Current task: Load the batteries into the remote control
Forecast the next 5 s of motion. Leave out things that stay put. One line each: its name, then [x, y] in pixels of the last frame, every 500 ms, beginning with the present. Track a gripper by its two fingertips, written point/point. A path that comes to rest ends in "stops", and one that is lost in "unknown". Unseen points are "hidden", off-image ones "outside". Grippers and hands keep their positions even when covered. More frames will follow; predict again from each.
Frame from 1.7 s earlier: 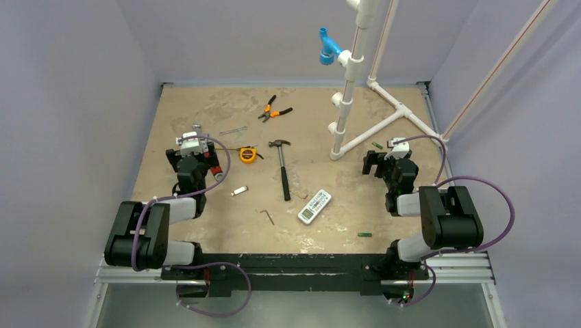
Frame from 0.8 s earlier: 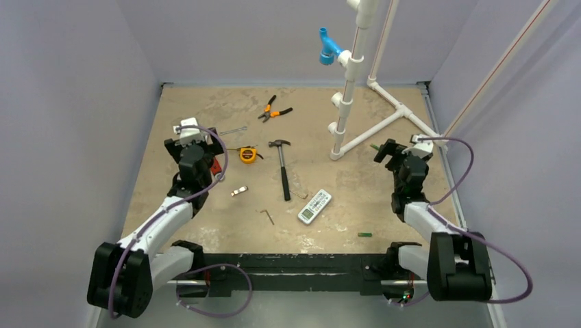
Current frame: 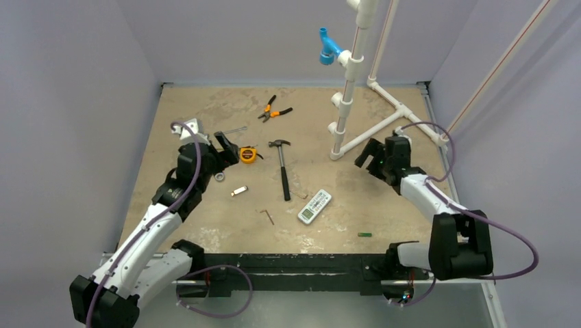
white remote control: [314, 207] [314, 207] [314, 207] [315, 213] [315, 222] [316, 230] [313, 218] [308, 201] [302, 182] [289, 165] [285, 161]
robot's left gripper: [213, 154]/[235, 146] [232, 164]/[254, 160] [236, 163]/[257, 161] [240, 164]/[261, 161] [241, 165]/[262, 162] [241, 165]/[262, 163] [243, 166]/[263, 164] [246, 166]/[265, 163] [259, 160]/[275, 155] [273, 158]/[285, 153] [279, 155]/[282, 154]
robot's right gripper: [356, 160]/[377, 172] [320, 185]/[339, 182] [312, 184]/[325, 180] [319, 199]/[330, 194] [323, 221]/[333, 217] [311, 224]/[330, 214] [312, 242]/[332, 231] [317, 241]/[330, 234] [300, 195]/[314, 189] [280, 183]/[292, 177] [278, 180]/[289, 173]

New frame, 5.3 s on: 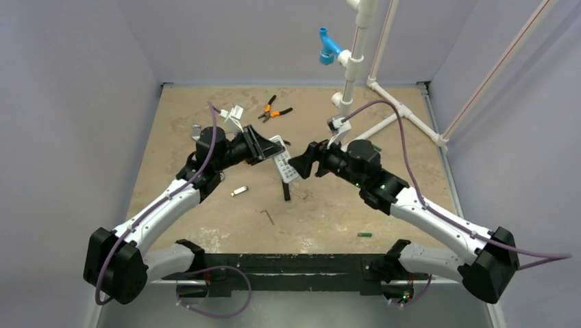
white remote control: [282, 159] [282, 155] [285, 149] [289, 146] [289, 147] [294, 150] [293, 152] [289, 154] [290, 155] [293, 156] [295, 157]
robot's left gripper: [281, 148]/[283, 147] [281, 143]/[283, 142] [284, 137]/[286, 136] [289, 134]/[290, 133] [283, 134]/[292, 129] [271, 140]/[286, 128] [272, 148]/[287, 134] [280, 143]/[288, 135] [284, 141]/[286, 139] [290, 139]/[292, 137] [290, 150]/[292, 148]
robot's right gripper: [288, 161]/[305, 153] [294, 162]/[299, 157] [294, 160]/[294, 157] [292, 160]/[292, 158] [295, 158]/[297, 156] [301, 162]/[307, 158] [299, 159]/[304, 155] [294, 161]/[299, 156] [295, 160]/[300, 155] [284, 167]/[299, 150] [300, 159]/[314, 142]

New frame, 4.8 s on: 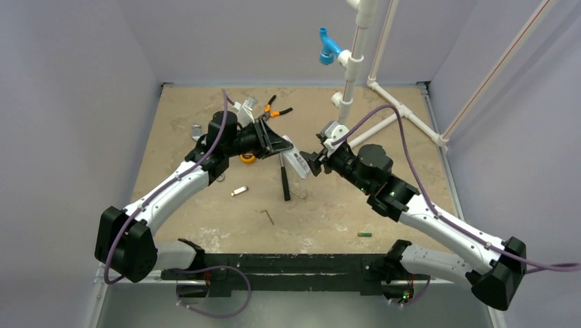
robot's left gripper: [290, 146]/[292, 145] [290, 149]/[292, 148] [291, 146]/[293, 144] [292, 144]/[294, 143] [290, 145]/[297, 140] [292, 145]/[297, 142] [288, 142]/[297, 137] [293, 145]/[304, 145] [291, 145]/[303, 145] [290, 142]/[300, 142] [291, 141]/[298, 140]
robot's right gripper: [299, 152]/[314, 136] [296, 173]/[309, 156] [292, 176]/[305, 161] [294, 172]/[302, 163] [292, 173]/[301, 163] [291, 170]/[300, 161] [300, 170]/[309, 159] [300, 171]/[309, 160] [297, 169]/[307, 159] [292, 168]/[301, 158] [291, 169]/[300, 159]

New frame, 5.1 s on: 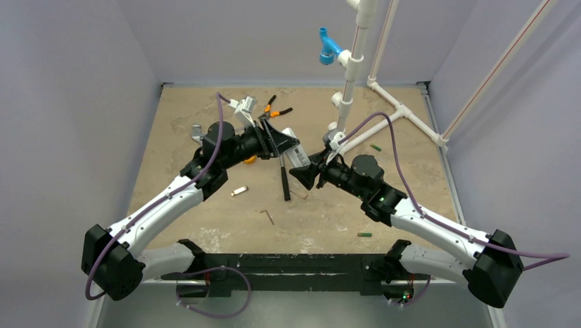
white remote control: [296, 150] [295, 150] [294, 150] [295, 151] [295, 153] [288, 156] [281, 159] [279, 163] [284, 170] [289, 176] [293, 181]
white battery cover: [300, 159] [300, 159] [300, 159] [300, 160] [300, 162] [293, 165] [287, 168] [284, 172] [289, 178] [294, 184] [299, 189]
robot's left gripper: [291, 141]/[298, 140] [293, 140]/[296, 140] [292, 140]/[297, 139] [293, 140]/[296, 139] [292, 140]/[295, 139] [269, 137]/[272, 136] [268, 141]/[270, 139] [283, 159]/[285, 158] [286, 163]/[288, 161] [293, 170]/[295, 169] [295, 171]/[298, 169]
robot's right gripper: [291, 169]/[300, 160] [290, 170]/[300, 160] [289, 170]/[298, 160] [289, 169]/[298, 160] [291, 170]/[307, 149] [299, 172]/[316, 148] [301, 174]/[318, 148] [302, 180]/[310, 159] [308, 183]/[313, 167] [306, 197]/[307, 183] [305, 197]/[305, 184]

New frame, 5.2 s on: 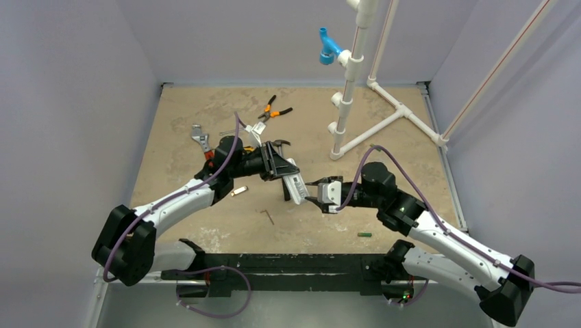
robot's right gripper: [305, 196]/[305, 184] [304, 196]/[304, 184] [304, 196]/[304, 184] [303, 196]/[304, 184] [303, 194]/[304, 182] [304, 190]/[306, 178] [305, 189]/[307, 177] [307, 188]/[308, 176] [308, 189]/[310, 176] stops

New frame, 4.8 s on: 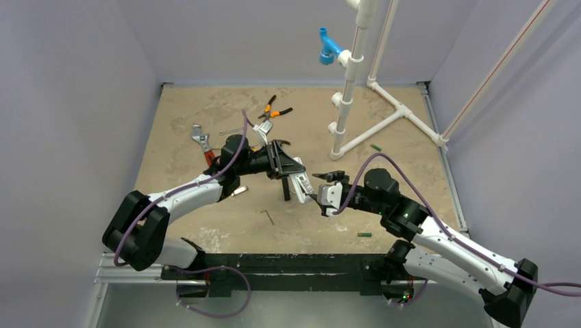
white remote control: [301, 179] [302, 179] [302, 179] [302, 179] [302, 179] [302, 178] [302, 178] [302, 179] [299, 178] [288, 178] [280, 179]
white battery cover: [307, 188] [307, 188] [308, 188] [308, 188] [307, 187] [307, 187] [307, 187] [307, 187] [308, 181] [315, 178] [315, 191]
robot's left gripper: [303, 170]/[305, 168] [304, 170]/[306, 169] [304, 170]/[306, 168] [305, 169]/[306, 168] [304, 168]/[306, 167] [303, 169]/[305, 167] [303, 169]/[305, 167] [303, 169]/[305, 168] [302, 168]/[304, 166] [288, 171]/[290, 169] [279, 169]/[281, 167]
robot's right gripper: [310, 193]/[312, 175] [311, 194]/[313, 176] [310, 196]/[312, 177] [310, 199]/[312, 179] [311, 182]/[320, 166] [308, 180]/[318, 171] [308, 185]/[316, 180] [309, 186]/[311, 185] [310, 184]/[312, 184] [323, 169]/[324, 168] [316, 193]/[317, 193]

